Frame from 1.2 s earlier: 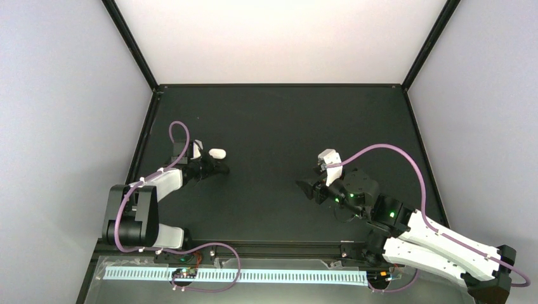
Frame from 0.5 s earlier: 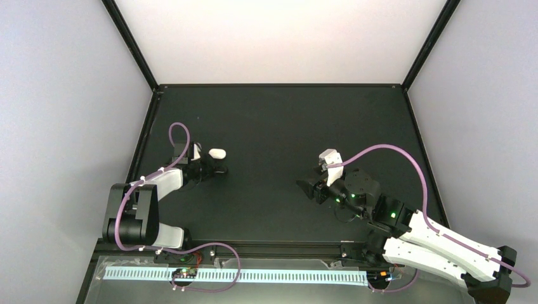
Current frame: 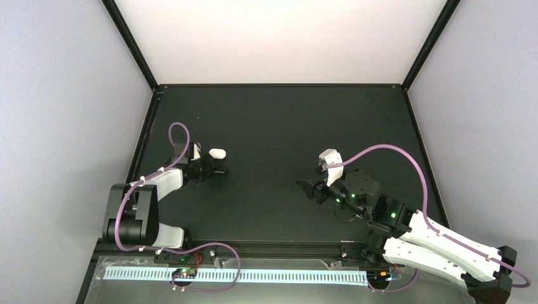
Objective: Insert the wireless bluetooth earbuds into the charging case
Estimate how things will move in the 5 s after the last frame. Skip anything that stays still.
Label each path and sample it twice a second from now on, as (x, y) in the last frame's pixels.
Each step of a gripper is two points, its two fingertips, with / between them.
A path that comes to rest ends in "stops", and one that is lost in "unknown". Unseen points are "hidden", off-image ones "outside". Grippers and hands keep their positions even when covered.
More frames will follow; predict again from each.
left gripper: (216, 162)/(216, 174) (215, 162)/(215, 174) (212, 162)/(213, 173) (209, 161)/(211, 172) (208, 157)/(213, 169) (218, 153)/(227, 166) (226, 148)/(234, 166) (233, 142)/(238, 167) (241, 143)/(249, 158) (215, 126)/(227, 134) (217, 101)/(226, 111)
right gripper: (296, 181)/(314, 170) (296, 181)/(315, 170) (298, 181)/(318, 169) (299, 180)/(319, 168) (299, 180)/(318, 168) (298, 180)/(317, 169) (298, 180)/(317, 168) (298, 180)/(318, 168) (297, 180)/(318, 177) (306, 162)/(310, 148) (303, 129)/(311, 112)

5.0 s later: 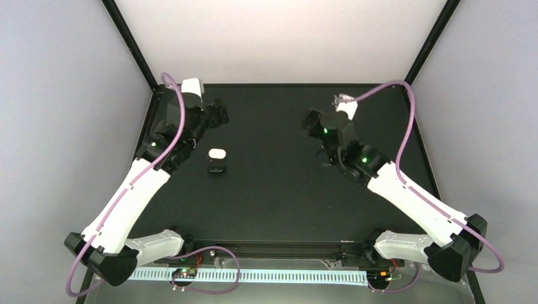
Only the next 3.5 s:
left gripper: (217, 99)/(226, 109) (203, 107)/(217, 107) (198, 122)/(221, 122) (172, 111)/(203, 114) (113, 62)/(154, 67) (133, 65)/(173, 68) (156, 90)/(191, 91) (166, 94)/(201, 94)
right gripper: (303, 126)/(311, 109) (317, 111)/(328, 99) (336, 122)/(362, 118) (357, 108)/(394, 107) (377, 53)/(420, 50) (349, 61)/(399, 55) (368, 87)/(415, 84) (344, 94)/(390, 90)

